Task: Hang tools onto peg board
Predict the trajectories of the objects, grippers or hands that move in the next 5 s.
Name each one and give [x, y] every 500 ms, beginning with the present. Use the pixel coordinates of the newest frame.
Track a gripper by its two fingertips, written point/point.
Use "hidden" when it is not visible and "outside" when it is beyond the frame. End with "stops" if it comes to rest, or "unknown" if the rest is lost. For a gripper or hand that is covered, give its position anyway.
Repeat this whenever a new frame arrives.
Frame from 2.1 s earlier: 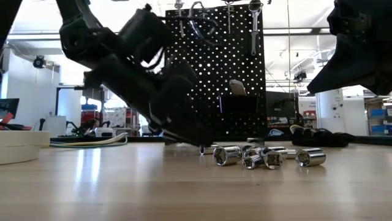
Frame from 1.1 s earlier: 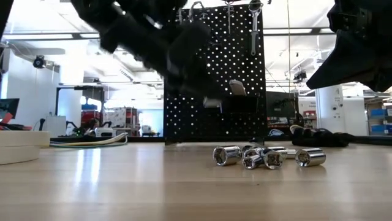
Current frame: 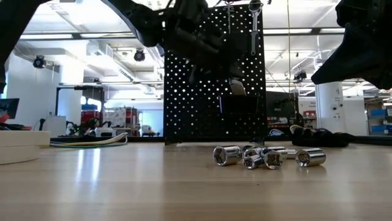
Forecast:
large chrome socket: [227, 155] [227, 155] [227, 155] [227, 155] [228, 156] [226, 156] [209, 154] [202, 142] [215, 77] hidden hidden
small chrome socket: [252, 161] [252, 161] [252, 161] [252, 161] [252, 161] [249, 161] [230, 160] [230, 159] [233, 156] stops
robot's left gripper: [238, 76]/[241, 75] [231, 86]/[245, 79] [234, 68]/[245, 59] [211, 99]/[219, 83] [211, 128]/[220, 113] [241, 173]/[259, 169] [218, 178]/[223, 179] [218, 161]/[219, 162] [236, 69]/[238, 68] [238, 50]/[241, 49] [234, 70]/[237, 69]

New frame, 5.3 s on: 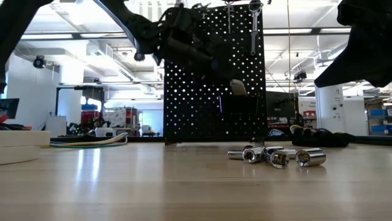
small chrome socket: [236, 155] [237, 154] [234, 155] [230, 157] [226, 159] [226, 158] [226, 158] [229, 157] stops
large chrome socket: [278, 158] [278, 158] [278, 158] [278, 158] [279, 158] [286, 159] [292, 159] stops
large chrome socket: [311, 157] [311, 157] [311, 157] [311, 157] [311, 157] [312, 157] [315, 157] [324, 159] [329, 159] stops
medium chrome socket: [254, 155] [254, 155] [254, 155] [254, 155] [255, 155] [264, 155] [270, 156] [269, 156] [268, 156] stops
chrome socket: [250, 151] [250, 151] [250, 151] [249, 151] [248, 151] [245, 151] [244, 150] [245, 149] [233, 148] [225, 146] [224, 138]
gray utility knife: [240, 95] [244, 116] [246, 130] [247, 139] [248, 146] [251, 146] [254, 147] [257, 146] stops
robot's left gripper: [236, 83]/[241, 80] [238, 87]/[241, 83] [218, 84]/[218, 78] [214, 104]/[210, 101] [238, 161]/[234, 164] [248, 157]/[246, 158] [252, 150]/[260, 144] [245, 146]/[254, 148] [231, 131]/[247, 133] [221, 139]/[235, 142] [224, 150]/[227, 151]

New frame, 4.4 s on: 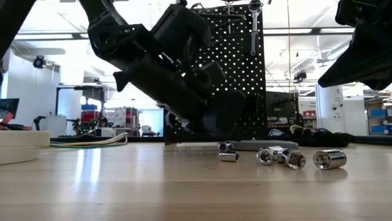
chrome socket: [225, 147] [225, 139] [224, 134] hidden hidden hidden hidden hidden hidden hidden hidden
medium chrome socket: [273, 153] [273, 153] [273, 153] [273, 153] [273, 153] [272, 153] [269, 153] [250, 153] [222, 152] [199, 152] [179, 151]
small chrome socket: hidden hidden hidden hidden hidden hidden hidden [258, 152] [245, 151] [242, 151] [242, 151]
small chrome socket: hidden hidden hidden hidden hidden hidden hidden hidden [225, 153] [217, 153] [202, 155]
robot's left gripper: [223, 135]/[238, 138] [223, 152]/[226, 153] [232, 102]/[235, 103] [234, 77]/[236, 76] [232, 77]/[241, 76] [212, 91]/[220, 85] [196, 85]/[198, 78] [184, 82]/[192, 74] [175, 85]/[180, 75] [166, 96]/[170, 89] [166, 100]/[168, 95]
robot's right gripper: [321, 83]/[321, 83] [321, 83]/[321, 83] [321, 83]/[321, 83] [315, 79]/[315, 79] [299, 85]/[299, 87] [293, 120]/[288, 122] [287, 163]/[281, 157] [283, 163]/[282, 162] [269, 130]/[269, 130] [250, 135]/[249, 132] [251, 145]/[247, 143]

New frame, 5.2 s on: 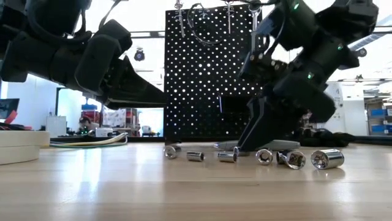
small chrome socket: [227, 157] [232, 156] [229, 157] [230, 157] [230, 157] [233, 156] [238, 156] [218, 155] [197, 155] [182, 155] [172, 157]
medium chrome socket: [265, 156] [265, 156] [265, 156] [265, 156] [265, 156] [265, 156] [266, 156] [273, 156] stops
medium chrome socket: [172, 151] [160, 152] [152, 151] [149, 151] [151, 151] [150, 151] [148, 151] [149, 151] [149, 151] [149, 151] [161, 151]
small chrome socket: [241, 151] [243, 151] [232, 96] hidden hidden hidden hidden hidden hidden hidden hidden
small chrome socket: [195, 156] [178, 159] [164, 161] [154, 162] stops
robot's left gripper: [165, 104]/[167, 100] [164, 105]/[166, 101] [161, 116]/[164, 111] [159, 128]/[161, 122] [160, 127]/[161, 121] [167, 119]/[169, 112] [170, 124]/[172, 119] [169, 125]/[172, 120] [158, 142]/[159, 141] [148, 153]/[151, 154] [173, 153]/[173, 154]
robot's right gripper: [245, 149]/[242, 147] [245, 152]/[244, 151] [234, 69]/[234, 69] [234, 72]/[240, 73] [233, 86]/[236, 92] [215, 131]/[219, 134] [240, 157]/[245, 154] [249, 156]/[250, 155] [199, 117]/[206, 120] [191, 122]/[204, 126] [192, 124]/[203, 125]

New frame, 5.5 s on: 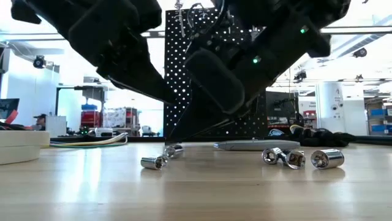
small chrome socket: [163, 159] [158, 160] [160, 160] [163, 159] [168, 159] [175, 158] [185, 158] [194, 157] [204, 156] [215, 155] [224, 154]
medium chrome socket: [173, 150] [173, 151] [172, 151] [187, 133] [213, 103] [239, 73] [244, 91] hidden hidden hidden hidden
robot's left gripper: [173, 101]/[174, 100] [159, 101]/[159, 100] [152, 110]/[152, 110] [152, 110]/[152, 109] [150, 111]/[151, 111] [148, 113]/[148, 113] [150, 111]/[150, 111] [148, 110]/[147, 110] [148, 110]/[148, 109] [153, 104]/[153, 103] [156, 101]/[156, 100]
robot's right gripper: [178, 136]/[187, 135] [176, 149]/[186, 147] [168, 162]/[184, 158] [182, 160]/[187, 158] [203, 132]/[205, 132] [246, 70]/[248, 70] [246, 75]/[251, 76] [238, 71]/[245, 77] [277, 98]/[271, 104] [361, 170]/[329, 165] [352, 166]/[329, 164]

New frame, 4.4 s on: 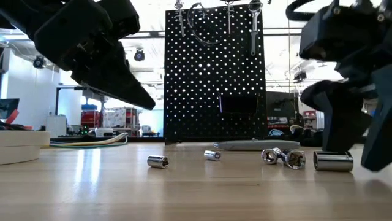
small chrome socket: [213, 155] [222, 155] [232, 154] [241, 153] [248, 152] [255, 151] [262, 151] [267, 151] [272, 149] [276, 149] [279, 149]
large chrome socket: [295, 159] [295, 159] [285, 159] [273, 158] [276, 158] [277, 158] [267, 158] [257, 158] stops
large chrome socket: [333, 161] [330, 161] [312, 160] [309, 160] [309, 160] [300, 161] [268, 103] [238, 63] [230, 77] hidden hidden
medium chrome socket: [271, 155] [271, 155] [268, 155] [258, 155] [248, 154] [241, 154] [237, 153] [232, 153] [227, 152] stops
robot's left gripper: [151, 106]/[151, 105] [156, 101]/[156, 100] [156, 101]/[156, 100] [156, 101]/[156, 100] [156, 101]/[156, 100] [156, 101]/[156, 100] [156, 101]/[156, 100] [156, 101]/[156, 100] [152, 104]/[152, 103] [151, 105]/[150, 103] [154, 99]/[153, 96]
robot's right gripper: [365, 164]/[329, 160] [352, 165]/[329, 163] [330, 162]/[324, 161] [329, 159]/[308, 155] [317, 151]/[298, 149] [314, 172]/[298, 167] [302, 146]/[299, 146] [233, 57]/[234, 58] [234, 82]/[236, 82] [232, 81]/[243, 82] [239, 88]/[234, 96]

